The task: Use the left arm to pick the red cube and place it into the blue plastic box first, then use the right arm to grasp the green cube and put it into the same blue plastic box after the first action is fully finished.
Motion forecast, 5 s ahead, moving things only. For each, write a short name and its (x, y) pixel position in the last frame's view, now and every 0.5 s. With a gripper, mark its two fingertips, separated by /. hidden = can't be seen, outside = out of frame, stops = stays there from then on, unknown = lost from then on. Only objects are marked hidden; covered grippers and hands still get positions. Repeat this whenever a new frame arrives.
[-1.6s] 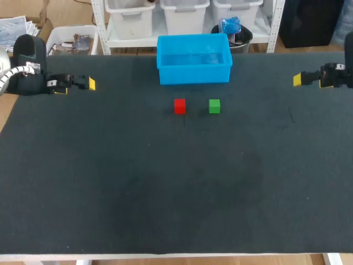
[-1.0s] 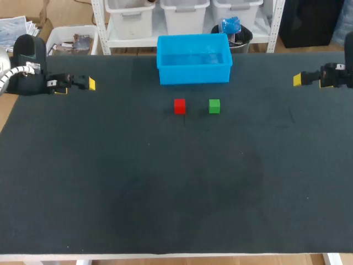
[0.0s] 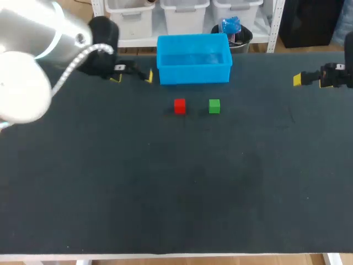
left gripper: (151, 78)/(120, 79) (161, 78)/(130, 79) (172, 77)/(139, 79) (183, 79)/(149, 81) (192, 82)/(158, 83) (194, 87)/(160, 88) (193, 94)/(158, 95) (192, 98)/(158, 100) (193, 98)/(160, 100) (194, 105)/(162, 107) (195, 109)/(164, 110)

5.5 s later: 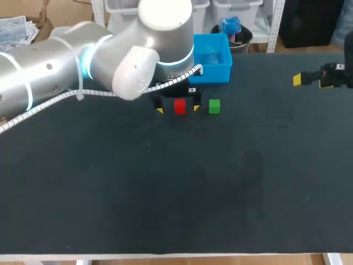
red cube: (180, 107) (180, 107) (179, 107) (181, 102) (178, 88) (174, 75) (171, 61) (174, 55) (173, 40) (179, 45) (183, 54)
left gripper: (194, 111)/(163, 113) (194, 113)/(165, 114) (185, 113)/(174, 114) (188, 109)/(176, 109) (184, 95)/(172, 95) (180, 82)/(168, 81) (176, 68)/(164, 66) (179, 62)/(168, 60) (178, 47)/(167, 44) (184, 52)/(173, 49) (189, 58)/(176, 55)

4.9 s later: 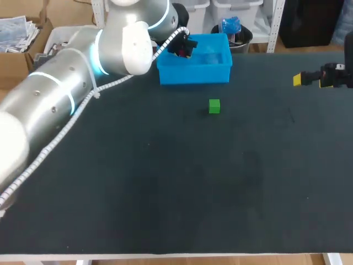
red cube: (183, 51) (182, 66) (180, 66) hidden hidden (179, 66) stops
left gripper: (188, 58)/(176, 55) (192, 58)/(173, 55) (196, 49)/(170, 43) (191, 56)/(162, 47) (180, 73)/(152, 61) (157, 111)/(129, 92) (139, 128)/(113, 108) (136, 122)/(113, 102) (136, 117)/(114, 99) stops
right gripper: (293, 81)/(320, 85) (293, 81)/(320, 85) (293, 81)/(320, 85) (293, 81)/(320, 85) (293, 81)/(320, 85) (293, 81)/(320, 85) (293, 81)/(320, 85) (293, 81)/(320, 85) (285, 82)/(313, 85) (265, 83)/(294, 87) (253, 85)/(284, 87)

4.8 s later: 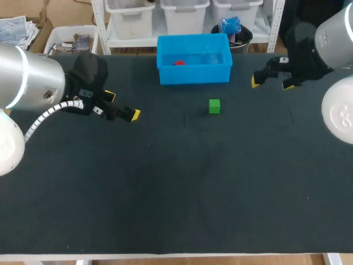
green cube: (215, 107) (215, 107) (215, 107) (215, 107) (215, 107) (215, 107) (215, 107) (215, 107) (215, 105) (216, 98) (217, 89)
right gripper: (253, 84)/(283, 87) (253, 86)/(284, 88) (226, 100)/(261, 98) (217, 100)/(252, 96) (210, 100)/(244, 97) (206, 105)/(239, 104) (204, 109)/(236, 109) (202, 109)/(232, 109) (202, 108)/(228, 108) (207, 101)/(225, 100) (211, 91)/(223, 90)

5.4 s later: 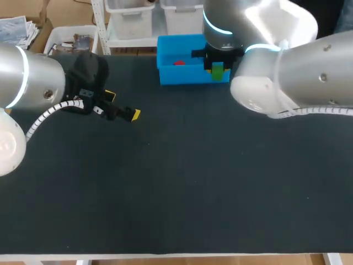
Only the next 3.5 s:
green cube: (217, 73) (216, 68) (216, 61) (213, 49) (211, 45) (210, 50) (211, 51) hidden
right gripper: (211, 73)/(224, 72) (210, 68)/(223, 67) (209, 61)/(222, 60) (207, 50)/(219, 49) (205, 45)/(217, 44) (204, 50)/(216, 49) (200, 50)/(220, 49) (194, 47)/(224, 45)

